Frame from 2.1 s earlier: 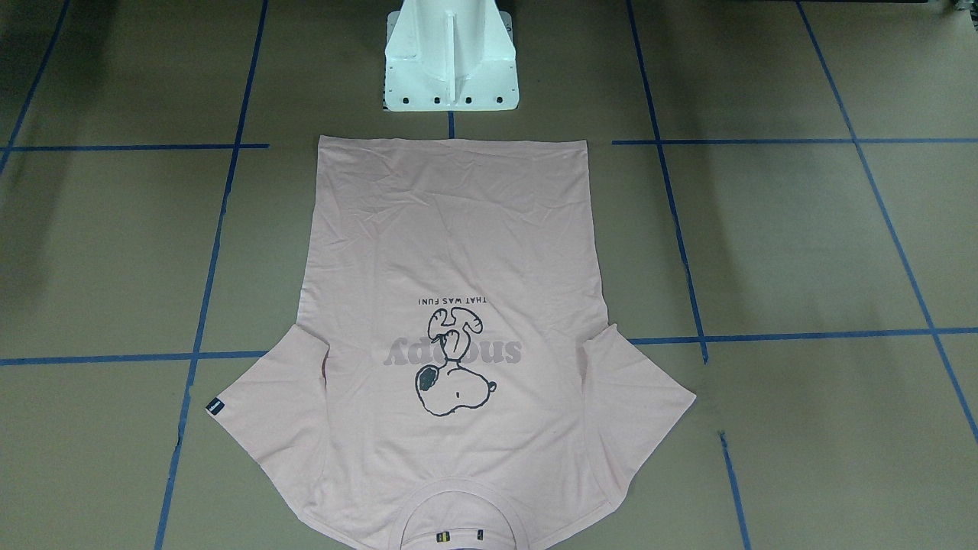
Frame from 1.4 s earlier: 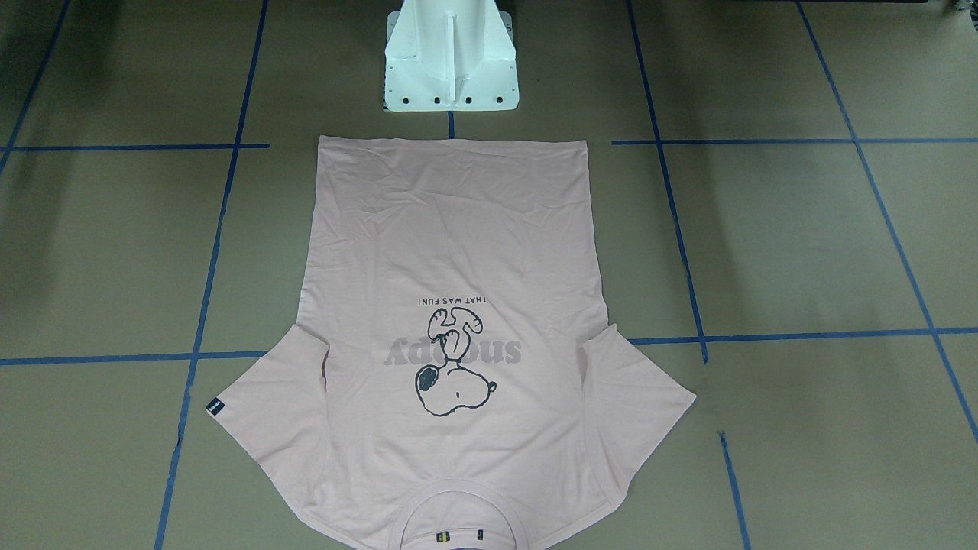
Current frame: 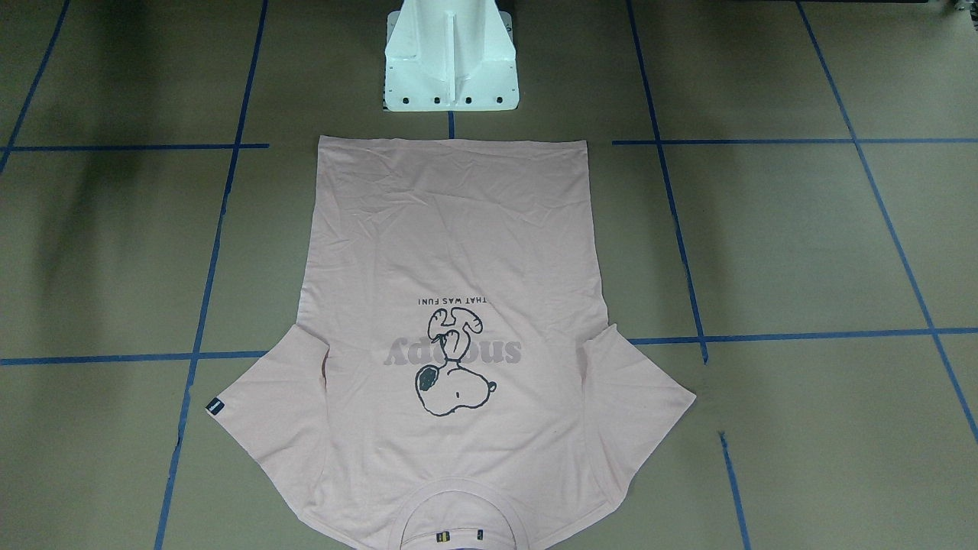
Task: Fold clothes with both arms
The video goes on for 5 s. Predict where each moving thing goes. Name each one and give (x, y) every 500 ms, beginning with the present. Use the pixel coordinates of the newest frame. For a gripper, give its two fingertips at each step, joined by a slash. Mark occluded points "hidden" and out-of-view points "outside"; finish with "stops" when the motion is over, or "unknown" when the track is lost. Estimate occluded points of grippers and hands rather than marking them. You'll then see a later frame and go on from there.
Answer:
robot's left gripper: outside outside outside outside outside outside outside outside outside outside outside/(913, 301)
robot's right gripper: outside (106, 378)/(31, 387) (215, 416)/(159, 417) (235, 417)/(195, 415) (232, 414)/(197, 413) (228, 415)/(197, 413) (224, 415)/(222, 415) (263, 400)/(262, 400) (344, 403)/(343, 403) (386, 405)/(358, 400) (326, 425)/(252, 423)

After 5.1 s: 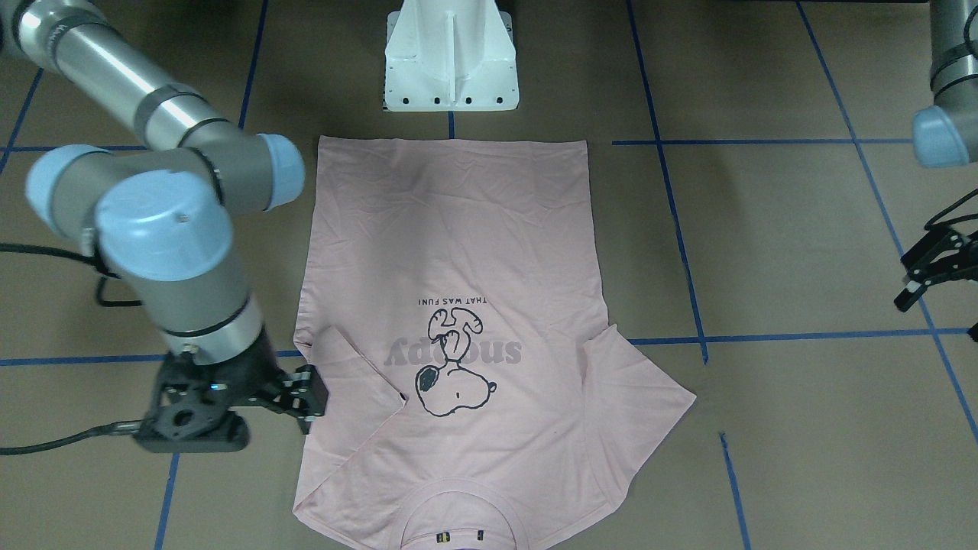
robot's left gripper: (971, 338)/(900, 309) (811, 383)/(767, 375) (723, 403)/(688, 403) (704, 402)/(675, 403) (699, 400)/(674, 401) (684, 401)/(683, 401) (659, 387)/(659, 387) (596, 371)/(595, 371) (560, 384)/(547, 385) (578, 348)/(522, 346) (575, 252)/(516, 236)
robot's right gripper: (308, 426)/(232, 427) (124, 410)/(44, 431) (89, 404)/(10, 427) (86, 405)/(7, 426) (85, 404)/(6, 426) (85, 405)/(6, 426) (84, 404)/(6, 426) (85, 405)/(7, 426) (88, 405)/(10, 426) (146, 374)/(72, 393) (273, 252)/(216, 257)

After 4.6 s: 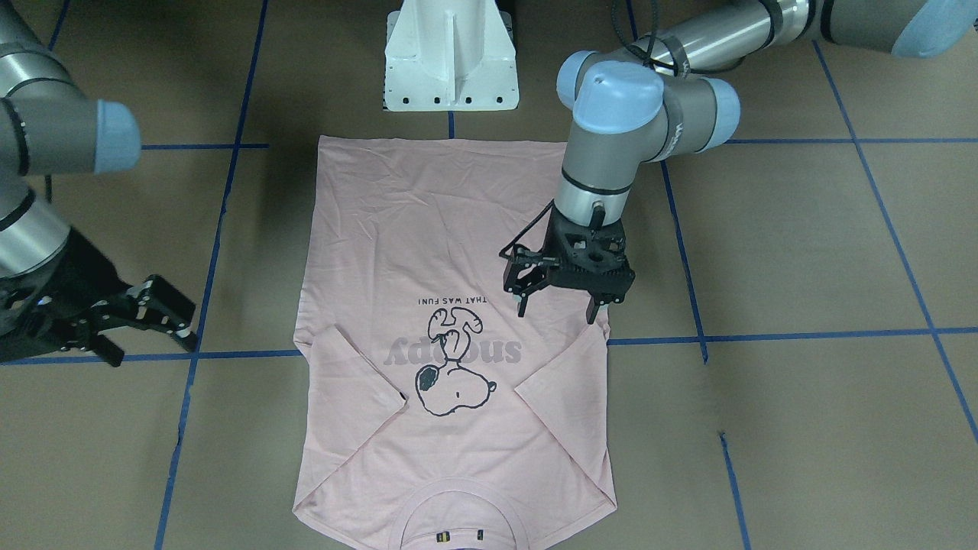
robot's left gripper: (585, 325)/(522, 319) (568, 226)/(511, 209) (555, 160)/(510, 152) (576, 145)/(544, 144) (589, 146)/(560, 146) (588, 148)/(564, 148) (586, 148)/(568, 149) (591, 148)/(572, 149) (584, 147)/(577, 148) (580, 146)/(577, 146) (575, 145)/(575, 145)
robot's right gripper: (186, 351)/(116, 366) (288, 219)/(235, 222) (320, 145)/(282, 142) (332, 120)/(300, 118) (333, 120)/(300, 118) (333, 120)/(299, 118) (333, 120)/(300, 118) (333, 120)/(300, 118) (332, 120)/(299, 118) stops

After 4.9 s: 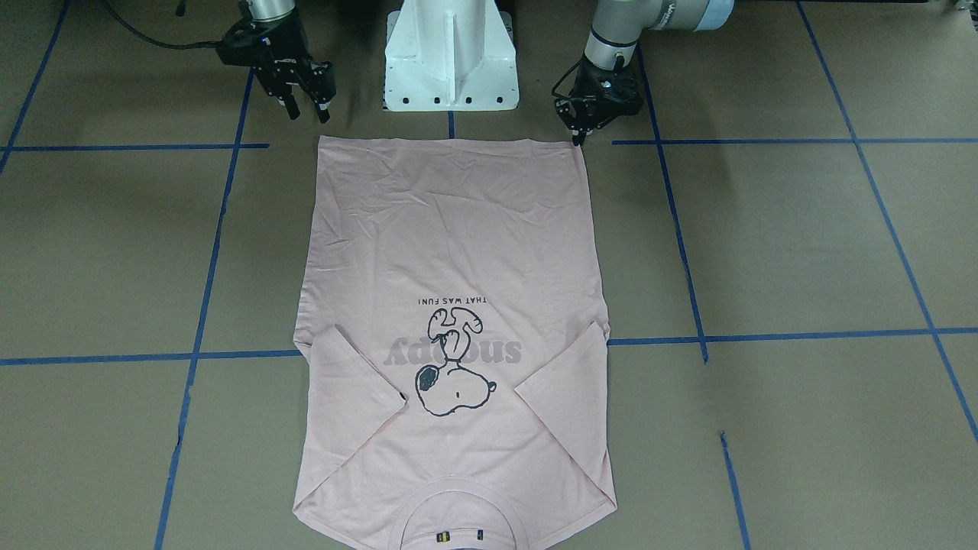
robot's left gripper: (576, 145)/(576, 145) (572, 145)/(571, 145) (574, 151)/(573, 151) (574, 153)/(574, 153) (573, 151)/(573, 151) (573, 150)/(573, 150) (573, 150)/(572, 150) (573, 150)/(572, 150) (571, 148)/(571, 148) (570, 100)/(570, 100) (574, 30)/(573, 30)
robot's right gripper: (326, 122)/(296, 118) (324, 121)/(302, 117) (333, 130)/(312, 127) (334, 147)/(314, 143) (338, 152)/(319, 148) (336, 154)/(315, 149) (335, 152)/(313, 147) (335, 150)/(318, 147) (330, 148)/(329, 148) (325, 114)/(324, 114) (312, 27)/(311, 27)

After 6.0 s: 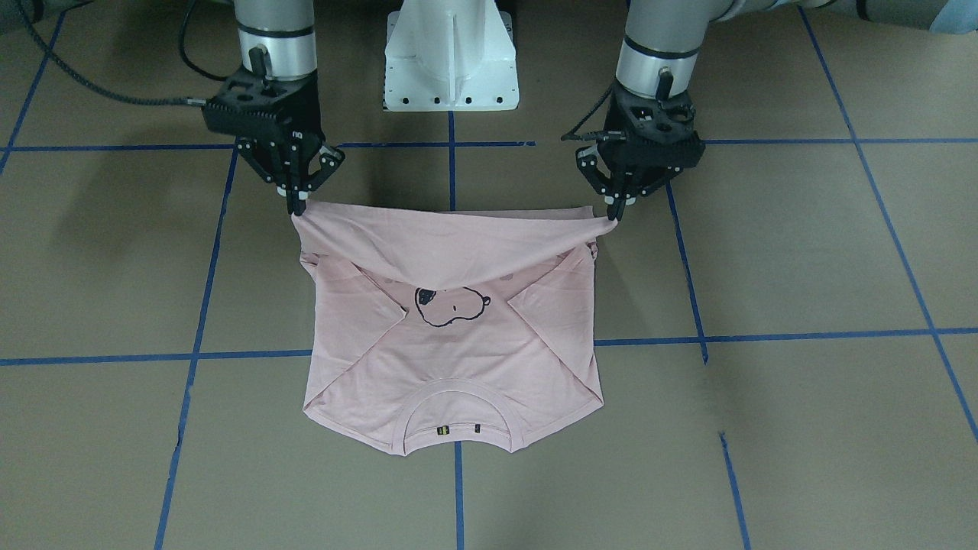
pink Snoopy T-shirt: (451, 321) (449, 327) (448, 333) (448, 335) (448, 335) (448, 335) (450, 335) (467, 338) (484, 342) (502, 346) (544, 379)
robot's left gripper: (613, 216)/(612, 216) (624, 303)/(623, 303) (635, 372)/(625, 371) (674, 383)/(619, 374) (662, 303)/(604, 290) (608, 238)/(572, 233) (597, 238)/(567, 235) (586, 241)/(568, 239) (584, 241)/(584, 241) (664, 298)/(664, 298) (720, 418)/(719, 418)
robot's right gripper: (299, 212)/(298, 212) (288, 297)/(287, 297) (277, 394)/(276, 393) (289, 415)/(246, 409) (302, 382)/(237, 380) (302, 374)/(237, 372) stops

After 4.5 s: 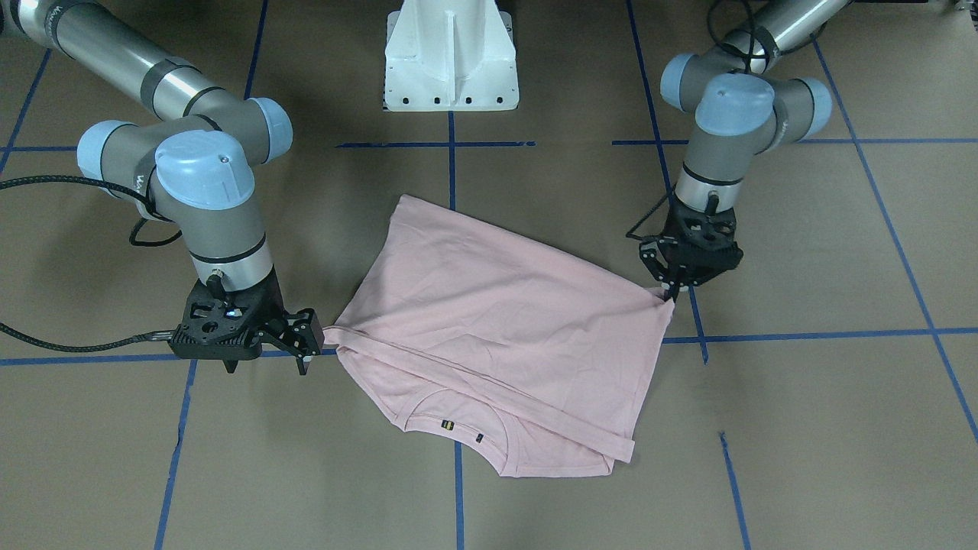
pink Snoopy T-shirt: (501, 345) (543, 378) (559, 391) (571, 402) (572, 403) (572, 403) (570, 402) (559, 392) (523, 362) (487, 331) (472, 315)
robot's left gripper: (662, 296)/(662, 296) (719, 415)/(718, 415) (738, 493)/(734, 492) (762, 475)/(704, 462) (768, 463)/(701, 447) (766, 462)/(699, 446) (765, 462)/(699, 445) (766, 461)/(699, 445) (764, 461)/(698, 445) (756, 459)/(689, 441) (709, 435)/(645, 417)
robot's right gripper: (303, 370)/(237, 369) (305, 370)/(239, 368) (312, 369)/(247, 367) (377, 362)/(320, 355) (445, 348)/(400, 340) (450, 333)/(417, 328) (446, 327)/(422, 323) (436, 324)/(435, 323) (419, 296)/(418, 296) (395, 219)/(394, 219) (384, 202)/(383, 202)

